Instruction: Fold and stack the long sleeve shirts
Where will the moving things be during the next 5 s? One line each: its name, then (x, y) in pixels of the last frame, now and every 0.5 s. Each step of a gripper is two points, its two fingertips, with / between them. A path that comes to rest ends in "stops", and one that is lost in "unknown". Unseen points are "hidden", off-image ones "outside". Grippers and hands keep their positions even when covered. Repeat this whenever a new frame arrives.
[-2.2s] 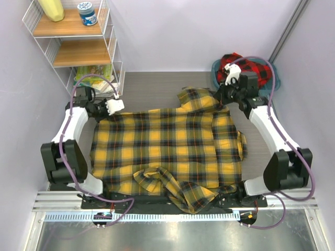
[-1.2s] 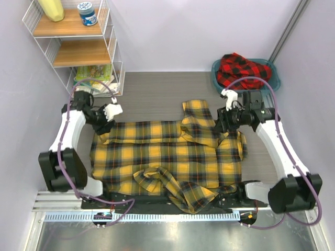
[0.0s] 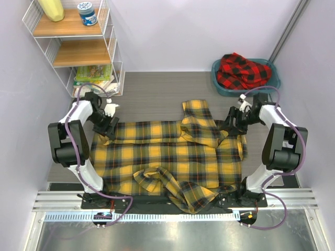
robot's left gripper: (106, 136)/(114, 139) (106, 138)/(115, 141) (111, 139)/(113, 140) (105, 138)/(112, 139) (106, 137)/(114, 136) (111, 136)/(113, 136) (106, 134)/(106, 134) (103, 140)/(107, 139) (116, 135)/(121, 136) (118, 123)/(123, 124) (126, 114)/(136, 119)
robot's right gripper: (220, 129)/(229, 134) (224, 132)/(229, 135) (225, 134)/(225, 135) (225, 135)/(225, 136) (226, 136)/(226, 136) (225, 137)/(225, 137) (226, 136)/(227, 136) (226, 135)/(231, 138) (223, 131)/(226, 132) (221, 121)/(226, 122) (206, 102)/(215, 102)

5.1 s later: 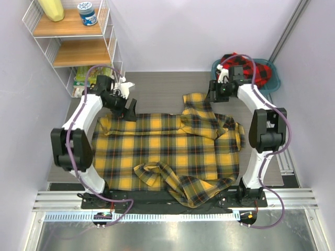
robot's left gripper: (126, 114)/(136, 120) (118, 104)/(131, 115) (114, 101)/(128, 111) (137, 95)/(147, 115) (165, 113)/(176, 130) (188, 133)/(188, 133) (171, 174)/(171, 174) (189, 164)/(189, 164) (192, 144)/(192, 144) (191, 141)/(191, 142) (194, 144)/(194, 144)
robot's right gripper: (205, 101)/(213, 102) (201, 99)/(210, 99) (199, 97)/(199, 97) (189, 97)/(189, 97) (193, 123)/(193, 123) (192, 131)/(195, 126) (196, 133)/(205, 115) (198, 124)/(203, 122) (227, 116)/(235, 114) (226, 128)/(231, 128) (231, 118)/(231, 118)

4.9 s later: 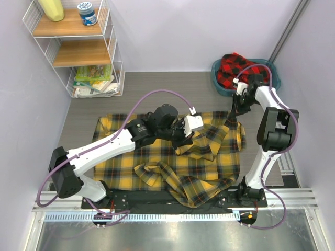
robot's left gripper: (193, 143)/(193, 143) (196, 154)/(196, 154) (167, 127)/(167, 127) (148, 131)/(148, 131) (159, 127)/(159, 127) (171, 142)/(177, 148) (157, 138)/(163, 140) (162, 138)/(168, 139) (166, 139)/(167, 139) (157, 128)/(157, 128) (125, 126)/(125, 126)
robot's right gripper: (231, 117)/(231, 117) (227, 115)/(233, 114) (216, 128)/(218, 127) (217, 128)/(219, 127) (215, 124)/(220, 122) (211, 119)/(216, 118) (193, 131)/(197, 130) (188, 141)/(191, 140) (189, 147)/(192, 146) (190, 137)/(197, 135) (202, 133)/(210, 130)

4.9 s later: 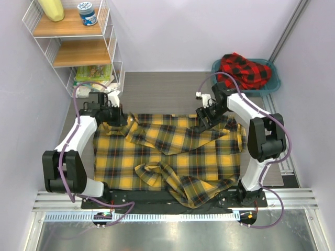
yellow plaid long sleeve shirt: (169, 154) (169, 154) (169, 154) (169, 154) (168, 140) (168, 139) (167, 138) (166, 136) (166, 136) (166, 136) (167, 141)
robot's left gripper: (128, 123)/(128, 123) (116, 129)/(116, 129) (111, 130)/(116, 131) (114, 137)/(120, 139) (117, 126)/(125, 130) (149, 147)/(153, 162) (155, 120)/(156, 121) (149, 117)/(149, 117) (146, 113)/(146, 113) (154, 118)/(155, 122) (122, 151)/(123, 163)
robot's right gripper: (200, 132)/(208, 129) (205, 134)/(213, 130) (207, 133)/(214, 129) (211, 137)/(217, 134) (207, 122)/(214, 118) (216, 148)/(225, 138) (208, 150)/(216, 138) (193, 144)/(200, 134) (193, 148)/(197, 144) (200, 141)/(200, 141) (210, 147)/(210, 147)

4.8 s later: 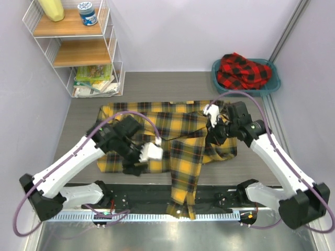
yellow plaid long sleeve shirt: (167, 141) (167, 141) (167, 141) (169, 138) (169, 133) (169, 129) (169, 129) (169, 128) (169, 128) (169, 128) (168, 134)
robot's left gripper: (143, 162)/(140, 175) (106, 167)/(105, 178) (107, 169)/(107, 172) (104, 160)/(104, 160) (107, 136)/(107, 136) (110, 129)/(110, 129) (111, 129)/(111, 129) (111, 128)/(111, 128) (106, 121)/(111, 127) (110, 137)/(115, 141) (107, 146)/(111, 150)
robot's right gripper: (205, 140)/(205, 140) (214, 151)/(214, 151) (215, 151)/(215, 151) (220, 139)/(220, 139) (213, 119)/(213, 119) (210, 105)/(210, 105) (206, 104)/(206, 104) (204, 102)/(204, 102) (216, 102)/(223, 95) (222, 136)/(226, 134) (225, 149)/(228, 146)

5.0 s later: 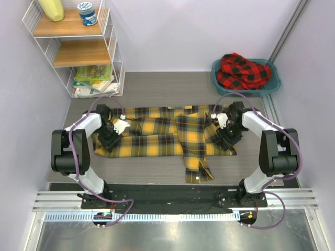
robot's left gripper: (108, 147)/(111, 151) (130, 118)/(138, 126) (170, 110)/(179, 113) (180, 115)/(183, 115) (178, 118)/(178, 118) (175, 116)/(175, 116) (159, 119)/(165, 120) (127, 146)/(132, 151) (121, 145)/(128, 152) (178, 149)/(176, 168) (203, 168)/(201, 181)
robot's right gripper: (225, 149)/(228, 147) (209, 110)/(215, 106) (202, 112)/(208, 110) (199, 113)/(204, 111) (200, 108)/(200, 108) (197, 107)/(197, 107) (203, 108)/(210, 105) (219, 142)/(221, 141) (219, 145)/(225, 143) (215, 138)/(222, 136) (220, 130)/(226, 130)

